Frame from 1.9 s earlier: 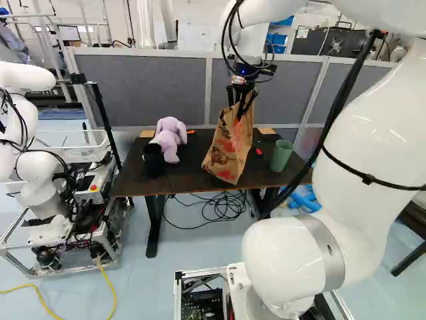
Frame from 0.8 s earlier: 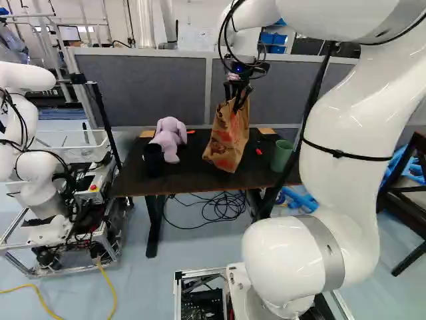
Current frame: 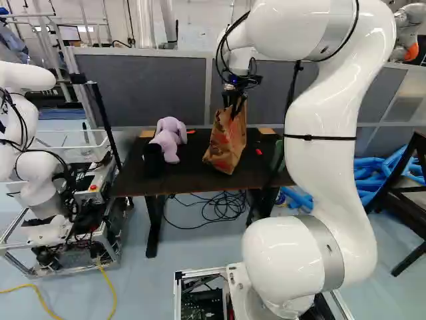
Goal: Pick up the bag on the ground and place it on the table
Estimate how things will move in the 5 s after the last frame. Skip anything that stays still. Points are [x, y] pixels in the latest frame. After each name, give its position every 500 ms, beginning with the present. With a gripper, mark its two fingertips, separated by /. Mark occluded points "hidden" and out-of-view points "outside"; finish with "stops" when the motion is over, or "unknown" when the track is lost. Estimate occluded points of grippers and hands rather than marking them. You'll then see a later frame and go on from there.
brown paper bag: [226, 139] [226, 139] [224, 139] [224, 139] [224, 139] [224, 139] [224, 139] [224, 139] [223, 135] [222, 130] [221, 126]
robot's right gripper: [230, 126]/[230, 126] [229, 127]/[229, 128] [222, 124]/[236, 128] [218, 120]/[242, 127] [218, 114]/[243, 121] [220, 109]/[246, 116] [221, 104]/[250, 110] stops

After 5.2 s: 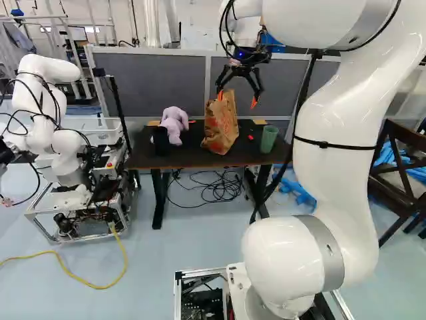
robot's right gripper: [222, 103]/[251, 109] [222, 103]/[251, 109] [222, 103]/[251, 109] [222, 104]/[250, 111] [221, 107]/[249, 114] [220, 111]/[247, 119] [219, 115]/[245, 124] [218, 121]/[244, 129] [218, 127]/[244, 133] [218, 132]/[244, 136] [219, 137]/[246, 139]

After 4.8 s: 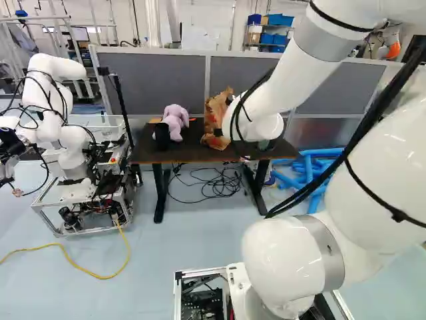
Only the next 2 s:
robot's right gripper: [218, 135]/[245, 138] [219, 139]/[247, 140] [220, 142]/[248, 141] stops

